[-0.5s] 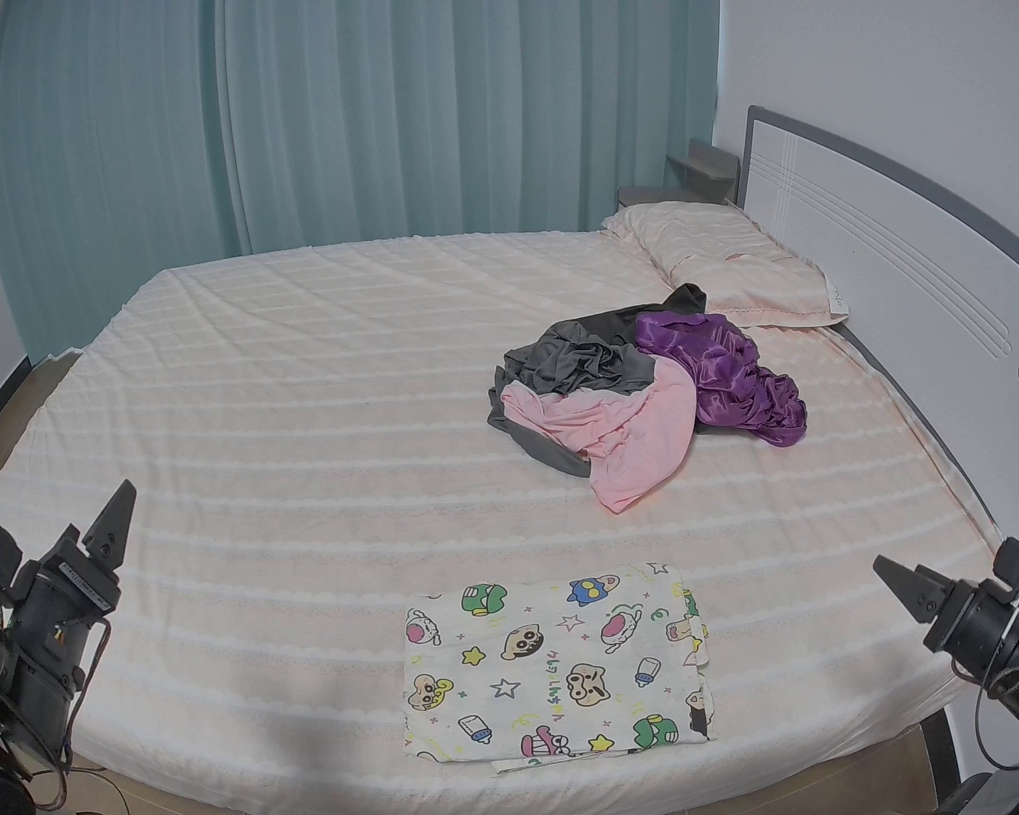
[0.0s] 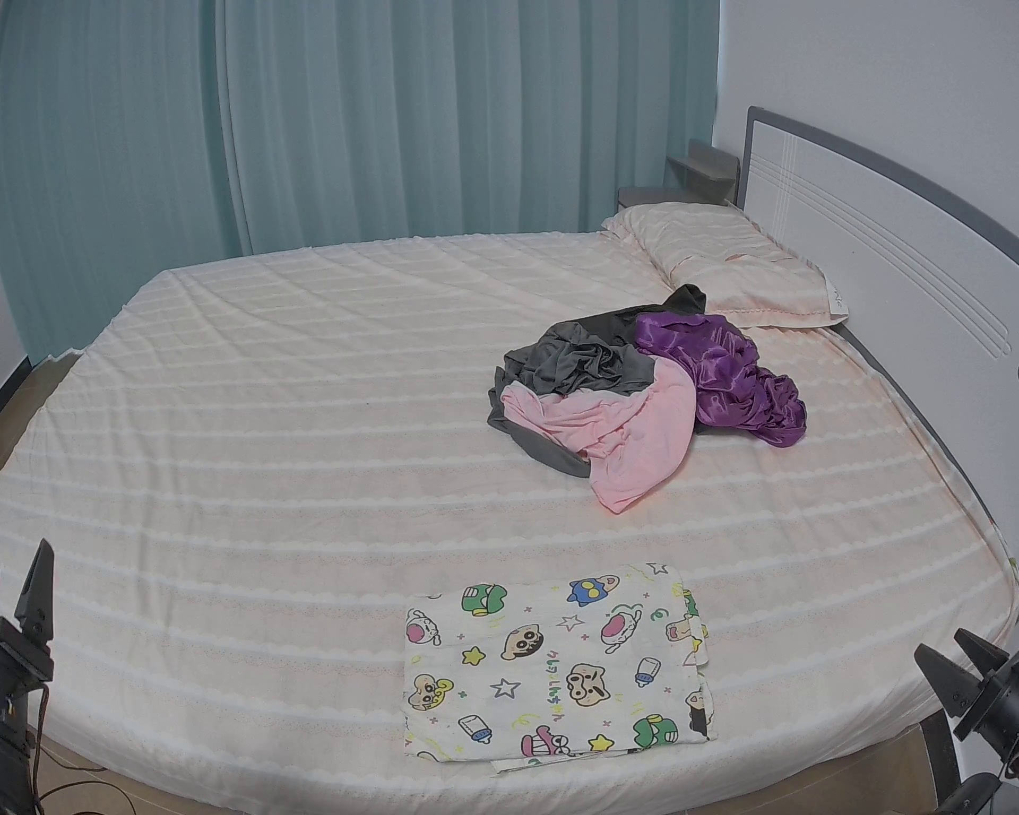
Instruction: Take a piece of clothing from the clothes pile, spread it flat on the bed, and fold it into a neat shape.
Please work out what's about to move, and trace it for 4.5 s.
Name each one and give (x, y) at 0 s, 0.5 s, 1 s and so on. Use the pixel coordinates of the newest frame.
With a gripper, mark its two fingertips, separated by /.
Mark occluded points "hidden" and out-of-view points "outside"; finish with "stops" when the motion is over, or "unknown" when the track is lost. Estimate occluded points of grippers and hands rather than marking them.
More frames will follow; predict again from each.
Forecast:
robot's left gripper: outside/(47, 548) outside/(3, 607) outside outside/(6, 632) (24, 664)/(86, 688) (25, 666)/(87, 689) (45, 668)/(115, 714) (40, 677)/(109, 708) stops
robot's right gripper: (921, 647)/(958, 633) (939, 684)/(981, 659) (958, 681)/(1004, 648) (952, 695)/(1011, 638) (942, 712)/(998, 648) (952, 692)/(1006, 657) (960, 684)/(1012, 651) stops

